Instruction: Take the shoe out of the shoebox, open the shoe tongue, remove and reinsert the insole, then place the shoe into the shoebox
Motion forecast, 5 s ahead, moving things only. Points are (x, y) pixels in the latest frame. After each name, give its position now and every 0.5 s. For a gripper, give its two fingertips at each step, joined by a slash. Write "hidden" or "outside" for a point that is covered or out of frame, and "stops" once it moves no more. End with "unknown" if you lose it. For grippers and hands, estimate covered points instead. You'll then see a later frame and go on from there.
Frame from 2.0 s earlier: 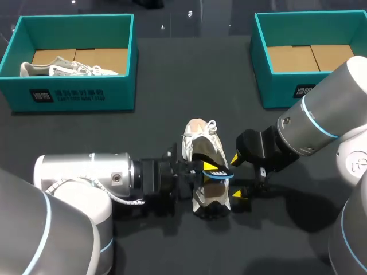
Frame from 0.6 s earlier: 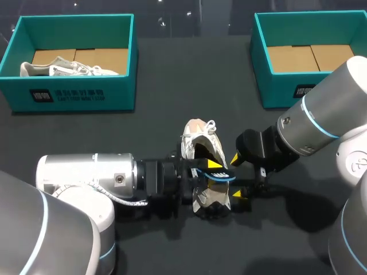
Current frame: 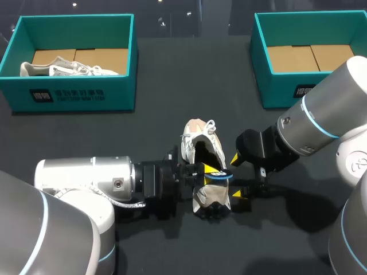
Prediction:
robot's left gripper: (217, 173)/(217, 175) (215, 170)/(215, 172) (219, 166)/(219, 175) (217, 173)/(217, 177) (214, 172)/(214, 173) (217, 167)/(217, 174) (214, 173)/(213, 178) (214, 172)/(214, 174) (217, 168)/(216, 178) (213, 171)/(211, 184) (196, 172)/(193, 185)

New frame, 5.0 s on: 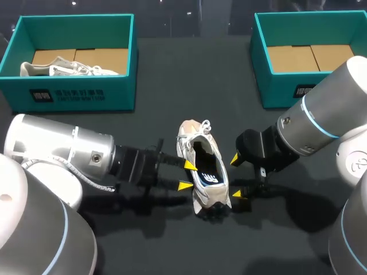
robot's left gripper: (196, 172)/(193, 185) (172, 175)/(172, 176) (156, 171)/(156, 171) (139, 163)/(139, 163) (137, 162)/(137, 162) (146, 163)/(146, 164) (165, 163)/(165, 163) (180, 162)/(180, 162) (192, 169)/(192, 169) (198, 178)/(198, 178) (203, 186)/(203, 186)
robot's right gripper: (236, 198)/(233, 169) (236, 198)/(233, 169) (236, 198)/(233, 170) (267, 203)/(264, 175) (284, 201)/(279, 172) (304, 200)/(300, 171) (312, 203)/(309, 173) stops

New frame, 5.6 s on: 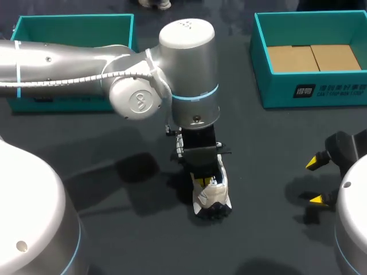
robot's left gripper: (204, 184)/(204, 184) (217, 184)/(216, 184) (215, 192)/(214, 192) (213, 186)/(212, 186) (206, 190)/(206, 190) (215, 186)/(215, 186) (212, 170)/(212, 170) (210, 168)/(207, 169) (216, 167)/(200, 170) (224, 162)/(193, 168) (222, 161)/(195, 167)

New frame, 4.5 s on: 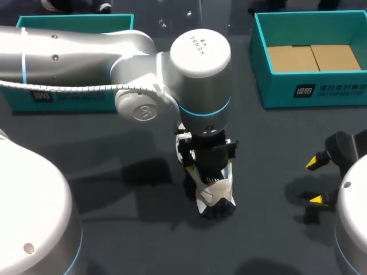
robot's left gripper: (224, 162)/(193, 168) (222, 161)/(195, 167) (218, 161)/(196, 167) (217, 153)/(194, 161) (209, 139)/(190, 146) (201, 123)/(188, 127) (201, 127)/(190, 131) (205, 146)/(195, 149) (210, 158)/(203, 160) (213, 166)/(205, 168) (216, 157)/(202, 164)

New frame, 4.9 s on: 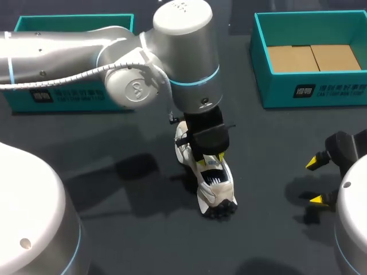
white and beige sneaker: (206, 169) (206, 169) (206, 169) (206, 169) (206, 169) (206, 169) (206, 169) (206, 169) (206, 169) (207, 167) (212, 156)
robot's left gripper: (217, 161)/(206, 165) (216, 149)/(187, 166) (215, 159)/(191, 184) (215, 158)/(207, 191) (212, 163)/(212, 197) (215, 169)/(220, 201) (216, 178)/(224, 210) (218, 188)/(227, 216) (220, 192)/(228, 215) (221, 196)/(227, 214) (223, 204)/(225, 209)

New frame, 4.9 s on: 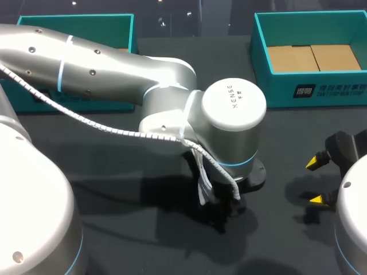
white and beige sneaker: (213, 160) (208, 141) (195, 113) (188, 103) (165, 78) (138, 47) (114, 24) (93, 12) (75, 3) (52, 1) (47, 1)
robot's left gripper: (223, 203)/(225, 208) (222, 193)/(223, 199) (201, 158)/(202, 163) (199, 152)/(200, 157) (175, 112)/(176, 117) (132, 70)/(132, 75) (124, 67)/(124, 72) (111, 58)/(112, 62) (74, 19)/(74, 23) (48, 5)/(48, 9) (32, 3)/(30, 6)

